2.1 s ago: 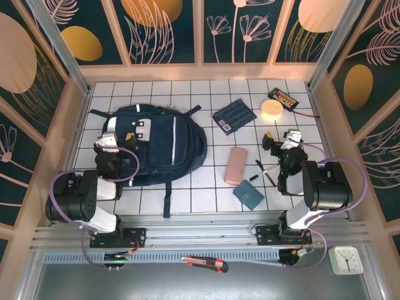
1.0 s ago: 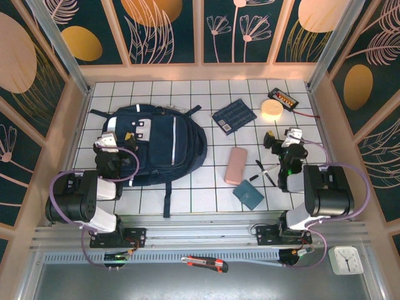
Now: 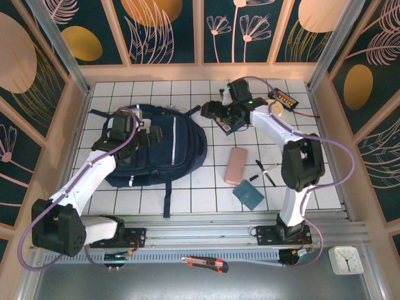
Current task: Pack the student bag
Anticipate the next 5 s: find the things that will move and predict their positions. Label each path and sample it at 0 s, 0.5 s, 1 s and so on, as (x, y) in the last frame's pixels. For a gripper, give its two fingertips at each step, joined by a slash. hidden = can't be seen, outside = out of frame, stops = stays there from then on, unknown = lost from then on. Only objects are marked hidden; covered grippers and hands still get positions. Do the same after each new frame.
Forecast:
navy blue backpack: (153, 146) (153, 146) (154, 145) (156, 142) (154, 138) (152, 136) (152, 136) (150, 135) (151, 138) (152, 146) (150, 151)
left gripper: (161, 130)/(157, 132) (159, 150)/(153, 155) (155, 171)/(138, 186) (151, 165)/(129, 186) (163, 149)/(150, 162) (174, 139)/(167, 145) (186, 150)/(175, 152) (183, 151)/(173, 149) (172, 145)/(169, 145) (165, 149)/(163, 151) (162, 158)/(160, 160)
right gripper: (201, 112)/(212, 119) (186, 125)/(199, 129) (187, 128)/(191, 129) (192, 127)/(196, 128) (196, 125)/(205, 130) (201, 124)/(212, 131) (203, 125)/(214, 131) (204, 124)/(215, 130) (207, 120)/(215, 119) (203, 128)/(205, 119) (192, 147)/(193, 137)

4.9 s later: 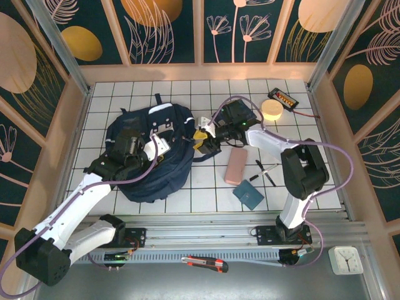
navy blue backpack: (150, 151) (150, 152) (149, 152) (148, 150) (147, 149) (148, 148) (149, 144) stops
left gripper: (162, 157)/(160, 159) (162, 159)/(160, 160) (162, 159)/(160, 161) (158, 155)/(156, 157) (156, 149)/(154, 151) (156, 144)/(153, 146) (154, 134)/(152, 137) (154, 131)/(152, 134) stops
right gripper: (194, 148)/(194, 137) (188, 146)/(189, 136) (184, 143)/(186, 134) (202, 137)/(205, 127) (196, 148)/(199, 138) (194, 141)/(195, 134) (197, 133)/(198, 129) (197, 131)/(196, 126) (196, 135)/(195, 128) (198, 134)/(199, 131) (196, 132)/(197, 129)

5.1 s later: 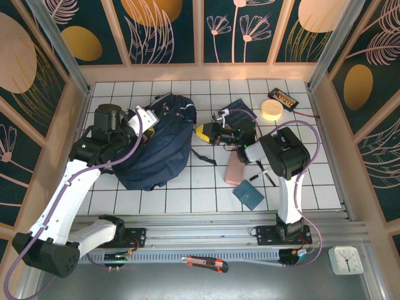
navy blue backpack: (150, 143) (150, 143) (150, 142) (150, 142) (150, 142) (150, 142) (152, 143) (156, 142) (162, 135) (169, 130) (168, 128)
left gripper: (154, 129)/(151, 132) (154, 129)/(151, 131) (154, 128)/(152, 130) (154, 127)/(152, 130) (154, 127)/(152, 129) (154, 127)/(152, 129) (157, 129)/(154, 132) (167, 131)/(164, 134) (180, 122)/(178, 124) (195, 109)/(192, 110) (195, 106)/(192, 108)
right gripper: (196, 131)/(196, 129) (196, 128)/(196, 126) (195, 127)/(195, 125) (194, 129)/(194, 126) (194, 132)/(193, 127) (192, 134)/(193, 132) (194, 139)/(195, 137) (197, 147)/(197, 145) (192, 156)/(193, 154) (176, 169)/(178, 167) (164, 169)/(166, 167)

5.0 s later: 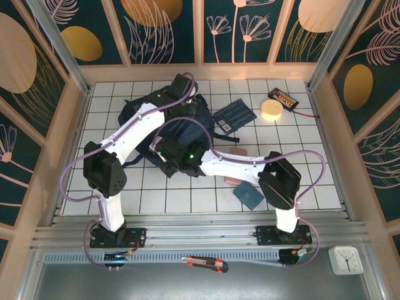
navy blue backpack: (168, 129) (177, 124) (174, 124) (176, 126) (178, 129) (180, 128) (180, 125) (180, 124) (179, 122) (178, 123) (176, 126)
left gripper: (194, 106)/(192, 108) (198, 98)/(195, 100) (197, 99)/(194, 101) (197, 103)/(195, 105) (197, 105)/(194, 107) (191, 106)/(185, 112) (183, 139)/(174, 145) (180, 155)/(171, 161) (179, 156)/(169, 157) (174, 151)/(171, 152) (159, 146)/(156, 147)
right gripper: (163, 169)/(165, 167) (180, 166)/(182, 164) (154, 167)/(156, 165) (175, 162)/(188, 151) (196, 135)/(210, 141) (193, 121)/(205, 129) (188, 111)/(194, 115) (186, 107)/(189, 110) (186, 105)/(189, 107) (185, 105)/(188, 107) (181, 108)/(184, 110)

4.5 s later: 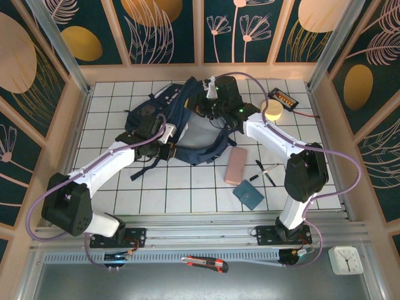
navy blue backpack: (178, 123) (176, 126) (174, 128) (171, 131) (164, 132) stops
dark blue book: (234, 116) (234, 116) (234, 116) (234, 116) (234, 116) (234, 116) (234, 116) (234, 116) (234, 116) (228, 118) (223, 119)
left gripper: (174, 151)/(171, 152) (159, 146)/(156, 147) (144, 141)/(141, 142) (132, 133)/(130, 137) (149, 111)/(145, 119) (202, 88)/(196, 100) (227, 94)/(219, 102) (224, 99)/(217, 106) (224, 102)/(217, 108) (224, 106)/(217, 111) (224, 106)/(216, 112)
right gripper: (185, 105)/(188, 107) (181, 108)/(184, 110) (176, 110)/(179, 113) (171, 114)/(176, 117) (175, 123)/(190, 131) (229, 116)/(241, 128) (245, 111)/(258, 123) (244, 104)/(256, 116) (244, 105)/(254, 116) (241, 111)/(249, 120) (240, 114)/(246, 121)

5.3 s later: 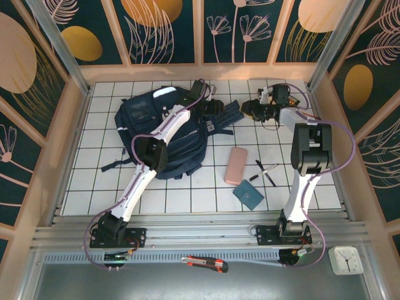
dark blue book: (222, 117) (220, 116) (217, 115) (215, 114) (213, 113) (213, 112) (216, 107) (212, 69) (207, 90) (207, 99) (204, 103)
left gripper: (224, 106)/(216, 112) (225, 100)/(217, 107) (223, 97)/(214, 104) (217, 113)/(206, 114) (219, 124)/(206, 120) (223, 118)/(212, 115) (216, 108)/(213, 107) (204, 59)/(203, 63) (196, 80)/(194, 83) (193, 88)/(191, 91) (191, 90)/(190, 93)
right gripper: (241, 109)/(245, 115) (236, 105)/(240, 111) (232, 101)/(234, 108) (226, 98)/(228, 105) (222, 97)/(224, 104) (222, 98)/(224, 105) (229, 91)/(237, 103) (236, 104)/(244, 117) (216, 101)/(224, 115) (212, 98)/(217, 104) (210, 100)/(213, 104)

